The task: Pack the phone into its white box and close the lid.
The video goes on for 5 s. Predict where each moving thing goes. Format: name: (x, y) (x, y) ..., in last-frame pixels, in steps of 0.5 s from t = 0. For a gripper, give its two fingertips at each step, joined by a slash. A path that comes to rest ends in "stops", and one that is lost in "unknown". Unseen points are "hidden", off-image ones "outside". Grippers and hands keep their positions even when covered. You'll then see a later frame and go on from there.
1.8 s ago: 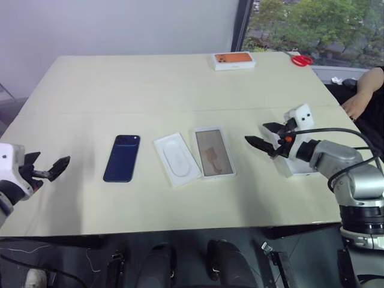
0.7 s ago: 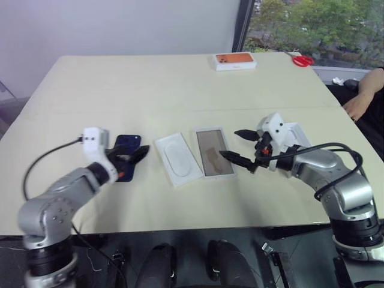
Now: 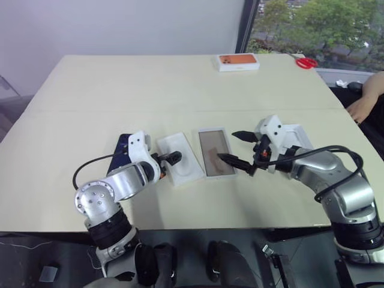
white moulded insert tray: (178, 159) (181, 156) (176, 147) (202, 141) (213, 147) (216, 152) stops
left gripper: (181, 154)/(169, 157) (174, 157)/(170, 156) (167, 146)/(165, 147) (191, 137)/(189, 138) (203, 139)/(201, 141) (209, 143)/(206, 144) (212, 141)/(205, 143) (196, 144)/(183, 140) (168, 165)/(156, 153) (170, 185)/(161, 167) (171, 183)/(162, 166)
right gripper: (217, 154)/(232, 134) (217, 155)/(231, 134) (221, 159)/(235, 138) (237, 165)/(251, 143) (243, 165)/(257, 143) (245, 165)/(259, 143) (243, 165)/(257, 143) (233, 159)/(242, 145) (217, 150)/(218, 148) (212, 145)/(214, 144) (209, 137)/(210, 135)

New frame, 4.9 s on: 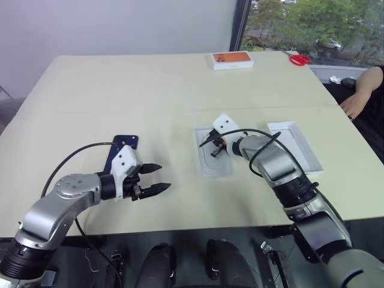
dark blue phone: (119, 158) (119, 158) (119, 158) (119, 158) (119, 158) (119, 158) (124, 158) (136, 156) (136, 155) (137, 151) (164, 142)
left gripper: (172, 184)/(163, 167) (170, 180)/(160, 163) (167, 176)/(157, 160) (162, 172)/(151, 158) (140, 165)/(131, 158) (117, 158)/(110, 158) (119, 155)/(111, 159) (137, 154)/(126, 160) (139, 158)/(131, 162) (138, 160)/(134, 162) (164, 153)/(161, 155)
right gripper: (209, 135)/(210, 133) (211, 145)/(212, 143) (213, 155)/(214, 153) (210, 162)/(211, 160) (186, 161)/(187, 159) (161, 159)/(163, 158) (146, 162)/(148, 161) (142, 165)/(143, 163) (145, 165)/(146, 163) (155, 158)/(156, 156) (193, 147)/(195, 145)

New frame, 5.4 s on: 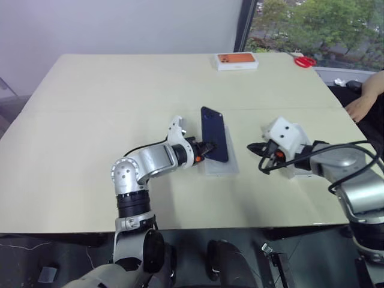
dark blue phone: (214, 134) (218, 145) (223, 147) (222, 148) (221, 150) (221, 150) (222, 151) (234, 155) (241, 161) stops
white box base: (221, 151) (221, 151) (221, 151) (221, 151) (221, 151) (221, 151) (222, 151) (234, 156) (241, 161) stops
left gripper: (216, 145)/(214, 147) (219, 153)/(216, 155) (224, 154)/(221, 156) (221, 148)/(211, 151) (209, 142)/(194, 146) (181, 155)/(179, 154) (205, 158)/(204, 157) (218, 163)/(216, 162) (226, 170)/(225, 168) (224, 167)/(223, 166) (212, 166)/(212, 165)
right gripper: (247, 147)/(248, 146) (250, 151)/(250, 149) (251, 155)/(251, 153) (250, 155)/(251, 153) (251, 154)/(251, 152) (249, 152)/(249, 151) (239, 156)/(239, 154) (250, 161)/(251, 159) (259, 165)/(260, 163) (258, 166)/(259, 164) (266, 161)/(268, 161)

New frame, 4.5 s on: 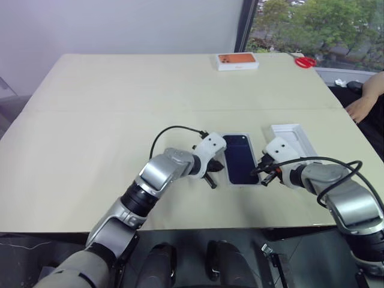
white box lid with blue phone picture: (299, 151) (299, 151) (295, 147) (274, 125) (199, 130) (210, 141) (223, 150) (229, 153) (230, 152) (234, 152) (240, 155)
left gripper: (224, 167)/(223, 166) (212, 166)/(212, 165) (199, 164)/(199, 162) (183, 155)/(182, 153) (167, 143)/(166, 142) (192, 147)/(190, 145) (217, 151)/(216, 149) (224, 156)/(223, 154) (217, 156)/(216, 155) (215, 159)/(214, 157) (221, 165)/(220, 163)
right gripper: (258, 166)/(259, 164) (266, 161)/(268, 161) (271, 153)/(273, 155) (260, 133)/(262, 134) (193, 132)/(196, 134) (218, 125)/(221, 129) (250, 117)/(254, 121) (251, 131)/(253, 133) (250, 144)/(251, 144) (252, 153)/(252, 151) (257, 158)/(258, 156)

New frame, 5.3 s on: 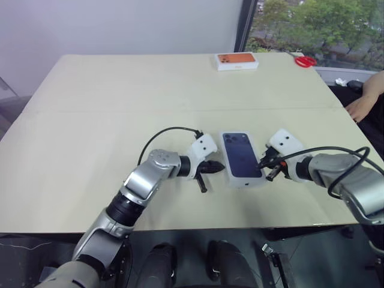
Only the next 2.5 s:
left gripper: (225, 167)/(224, 166) (226, 172)/(224, 171) (229, 150)/(227, 149) (231, 150)/(230, 148) (180, 139)/(179, 137) (141, 140)/(140, 139)
right gripper: (260, 161)/(261, 160) (261, 166)/(262, 164) (258, 173)/(259, 171) (253, 183)/(253, 181) (262, 154)/(263, 152) (264, 135)/(265, 133)

